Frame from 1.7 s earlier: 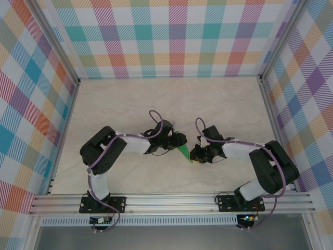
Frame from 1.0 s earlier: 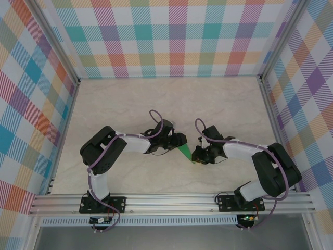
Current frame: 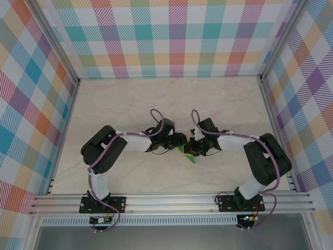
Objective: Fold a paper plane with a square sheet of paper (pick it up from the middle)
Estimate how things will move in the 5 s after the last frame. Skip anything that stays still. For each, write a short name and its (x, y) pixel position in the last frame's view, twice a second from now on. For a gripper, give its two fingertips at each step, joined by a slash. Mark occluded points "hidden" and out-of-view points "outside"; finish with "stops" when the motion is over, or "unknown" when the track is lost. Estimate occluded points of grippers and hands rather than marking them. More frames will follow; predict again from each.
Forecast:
robot's left gripper: (181, 144)/(186, 142) (181, 144)/(186, 142) (181, 144)/(186, 142) (181, 145)/(186, 142) (181, 145)/(186, 142) (181, 145)/(186, 142) (181, 145)/(186, 143) (181, 145)/(186, 143) (178, 142)/(185, 140) (182, 147)/(187, 145) (186, 149)/(191, 147)
robot's right gripper: (183, 153)/(184, 153) (186, 157)/(186, 158) (188, 160)/(189, 160) (189, 160)/(190, 161) (191, 161)/(191, 161) (191, 162)/(192, 163) (190, 157)/(191, 158) stops

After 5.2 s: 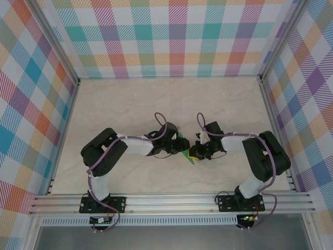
robot's left gripper: (185, 149)/(190, 147) (181, 147)/(186, 145) (176, 142)/(181, 140) (171, 136)/(176, 134) (165, 133)/(170, 130) (177, 132)/(181, 131) (180, 143)/(183, 142) stops
robot's right gripper: (188, 157)/(189, 157) (188, 157)/(189, 157) (189, 157)/(189, 157) (189, 157)/(189, 157) (188, 157)/(189, 157) (188, 157)/(189, 157) (189, 157)/(190, 157) (183, 152)/(183, 153) (185, 156)/(186, 156) (187, 159)/(188, 160) (190, 161)/(191, 162)

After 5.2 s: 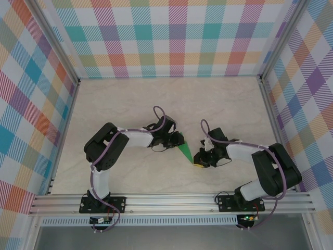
robot's left gripper: (181, 143)/(183, 143) (181, 143)/(183, 143) (181, 143)/(183, 142) (181, 143)/(183, 143) (181, 143)/(183, 142) (181, 143)/(183, 143) (181, 144)/(184, 143) (179, 139)/(184, 138) (179, 136)/(185, 134) (175, 137)/(180, 136) (173, 135)/(178, 134)
robot's right gripper: (193, 164)/(194, 164) (192, 158)/(194, 159) (187, 156)/(189, 157) (189, 160)/(191, 161) (186, 157)/(188, 158) (189, 161)/(191, 162) (185, 155)/(186, 156) stops

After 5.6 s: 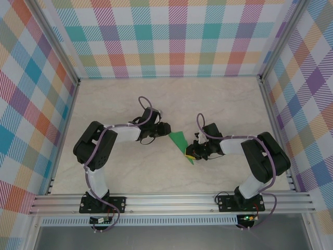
robot's left gripper: (164, 131)/(169, 130) (165, 133)/(172, 130) (179, 140)/(189, 138) (179, 141)/(190, 139) (178, 144)/(187, 144) (174, 145)/(179, 145) (173, 148)/(175, 148) stops
robot's right gripper: (185, 155)/(186, 156) (185, 150)/(189, 153) (199, 151)/(204, 154) (200, 155)/(205, 158) (200, 155)/(205, 159) (195, 155)/(201, 158) (188, 151)/(194, 154) (183, 150)/(188, 152) (185, 147)/(191, 149) (181, 152)/(187, 154) (180, 153)/(186, 155)

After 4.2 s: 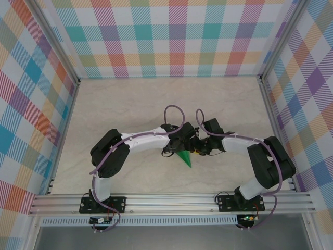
green folded paper plane: (182, 148) (182, 148) (182, 148) (181, 148) (181, 147) (181, 147) (181, 146) (184, 141) (185, 144) (184, 143) (180, 139)
robot's left gripper: (172, 147)/(174, 147) (171, 147)/(174, 147) (170, 148)/(173, 148) (168, 146)/(172, 145) (170, 145)/(173, 144) (169, 145)/(173, 144) (167, 146)/(171, 146) (156, 139)/(161, 137) (152, 141)/(157, 139) (152, 141)/(156, 139) (149, 142)/(154, 140)
robot's right gripper: (184, 149)/(190, 151) (181, 153)/(186, 154) (180, 153)/(186, 154) (179, 153)/(186, 153) (182, 154)/(188, 154) (183, 154)/(186, 154) (183, 154)/(183, 154) (185, 145)/(187, 145) (186, 150)/(188, 150) (185, 149)/(187, 149) (181, 145)/(183, 145)

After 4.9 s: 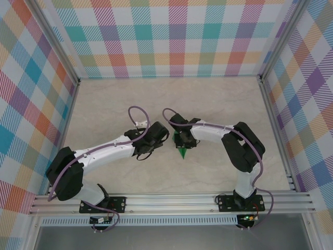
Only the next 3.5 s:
robot's left gripper: (150, 141)/(154, 140) (149, 141)/(154, 139) (145, 138)/(150, 136) (123, 135)/(140, 130) (99, 136)/(118, 129) (98, 133)/(117, 127) (104, 125)/(122, 123) (103, 127)/(120, 125)
robot's right gripper: (182, 146)/(183, 146) (179, 145)/(183, 145) (178, 130)/(189, 130) (219, 124)/(237, 127) (221, 130)/(240, 131) (220, 123)/(236, 123) stops

